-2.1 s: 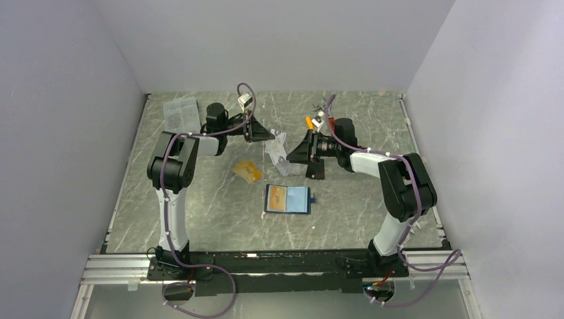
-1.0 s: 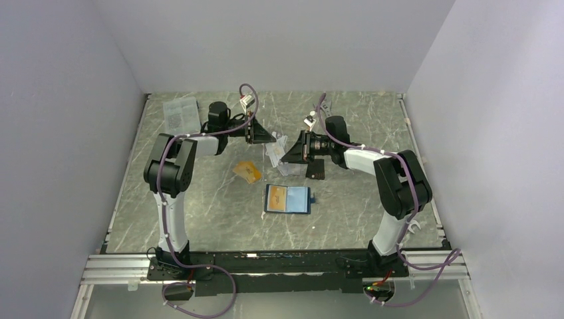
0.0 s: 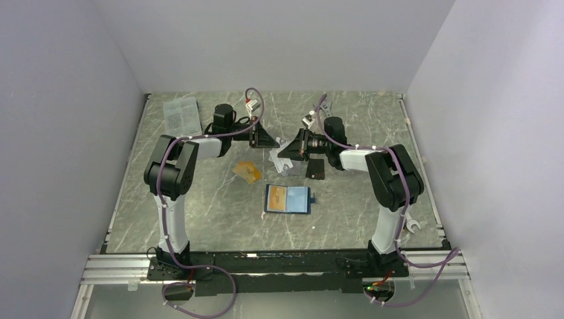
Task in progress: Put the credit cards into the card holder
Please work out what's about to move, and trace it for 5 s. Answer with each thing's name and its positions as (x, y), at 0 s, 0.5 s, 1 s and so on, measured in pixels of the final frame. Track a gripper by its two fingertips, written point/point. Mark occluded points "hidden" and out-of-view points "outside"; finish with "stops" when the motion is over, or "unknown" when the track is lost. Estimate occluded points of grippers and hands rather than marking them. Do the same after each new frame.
silver credit card: (280, 159) (290, 177) (301, 185) (309, 195) (312, 202) (315, 208) (314, 209) (313, 208) (306, 202) (301, 199) (296, 199)
robot's left gripper: (279, 146)/(279, 146) (278, 149)/(278, 149) (282, 159)/(282, 159) (273, 159)/(284, 160) (260, 193)/(270, 192) (267, 198)/(275, 197) (272, 191)/(274, 191) stops
robot's right gripper: (278, 155)/(278, 156) (287, 172)/(287, 172) (300, 172)/(300, 172) (308, 192)/(308, 192) (312, 198)/(312, 198) (312, 201)/(313, 201) (311, 202)/(311, 202) (309, 201)/(309, 201) (302, 193)/(303, 193) (298, 192)/(298, 192) (291, 192)/(291, 192)

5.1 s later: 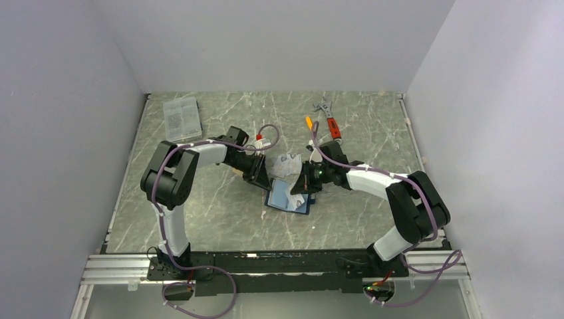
robot's left gripper: (270, 189)/(272, 188) (267, 195)/(269, 195) (263, 201)/(265, 201) (269, 198)/(270, 201) (266, 195)/(267, 199) (266, 195)/(267, 198) (266, 196)/(267, 198) (267, 197)/(267, 197) stops

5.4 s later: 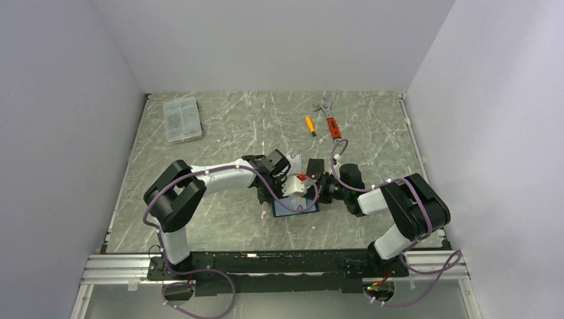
robot's left gripper: (271, 203)/(271, 203) (272, 204)/(272, 204) (273, 205)/(273, 205) (273, 207)/(273, 207) (273, 206)/(273, 206) (272, 205)/(272, 205) (265, 194)/(265, 194) (261, 188)/(261, 188) (257, 183)/(257, 183) (251, 174)/(251, 174) (248, 172)/(248, 172)
robot's right gripper: (301, 194)/(302, 194) (305, 191)/(305, 191) (301, 191)/(301, 191) (300, 194)/(300, 194) (298, 194)/(298, 195) (293, 195)/(297, 196) (294, 194)/(304, 196) (288, 197)/(302, 197) (285, 199)/(303, 197) (285, 202)/(304, 199) (283, 207)/(305, 203)

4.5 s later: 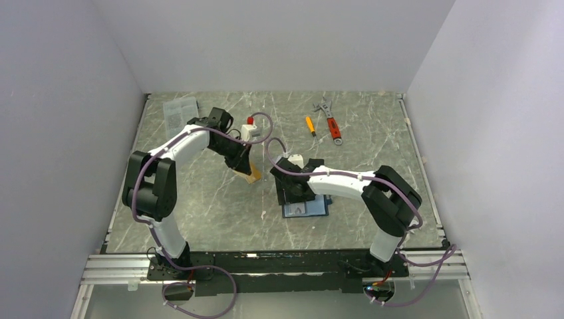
robot's left gripper: (251, 174)/(251, 174) (248, 172)/(248, 172) (247, 171)/(247, 171) (249, 158)/(249, 158) (248, 142)/(258, 156) (297, 148)/(300, 158) (309, 164)/(310, 168) (305, 169)/(306, 172) stops
robot's right gripper: (285, 202)/(304, 199) (283, 207)/(306, 203) (286, 206)/(300, 204) (278, 181)/(303, 181) (308, 154)/(326, 160) (327, 163)/(336, 169) (326, 160)/(333, 166) (322, 150)/(328, 154) (320, 151)/(323, 153) (321, 157)/(323, 158) (320, 156)/(329, 162)

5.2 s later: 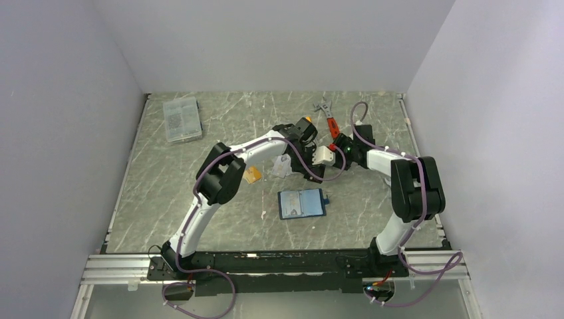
black credit card: (316, 169) (316, 169) (316, 169) (316, 169) (316, 169) (316, 169) (321, 162) (328, 173) (329, 180) stops
robot's left gripper: (306, 173)/(306, 174) (306, 173)/(306, 175) (306, 174)/(306, 174) (306, 174)/(306, 174) (306, 174)/(306, 174) (305, 174)/(305, 174) (286, 147)/(286, 147) (277, 160)/(277, 160) stops
robot's right gripper: (322, 157)/(330, 163) (317, 164)/(322, 169) (320, 165)/(324, 169) (318, 162)/(322, 165) (317, 166)/(318, 167) (313, 164)/(314, 165) (325, 158)/(325, 158) (328, 171)/(329, 171) (332, 173)/(333, 173) stops

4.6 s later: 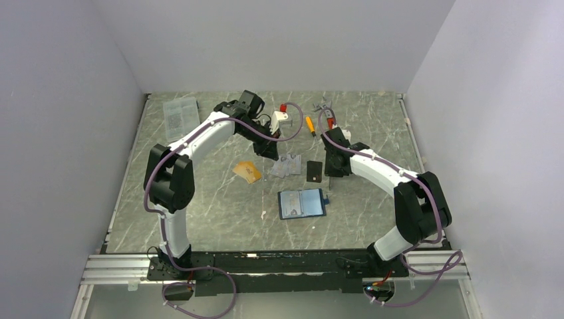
black credit card: (329, 181) (328, 179) (319, 170) (305, 155) (291, 141) (297, 152) (305, 166) (313, 180) (323, 193) (327, 201) (325, 203)
robot's left gripper: (278, 159)/(278, 159) (279, 160)/(279, 160) (288, 159)/(290, 161) (292, 149)/(290, 148) (290, 147)/(290, 147) (289, 148)/(289, 148) (289, 151)/(289, 151) (294, 170)/(296, 172) (285, 206)/(286, 210) (284, 204)/(284, 208) (282, 202)/(283, 206)
robot's right gripper: (332, 174)/(333, 174) (332, 173)/(332, 173) (319, 150)/(320, 150) (303, 142)/(304, 142) (298, 140)/(299, 140) (294, 145)/(295, 145) (292, 142)/(292, 142) (313, 175)/(314, 175) (329, 198)/(330, 198) (327, 200)/(327, 200) (325, 202)/(325, 202)

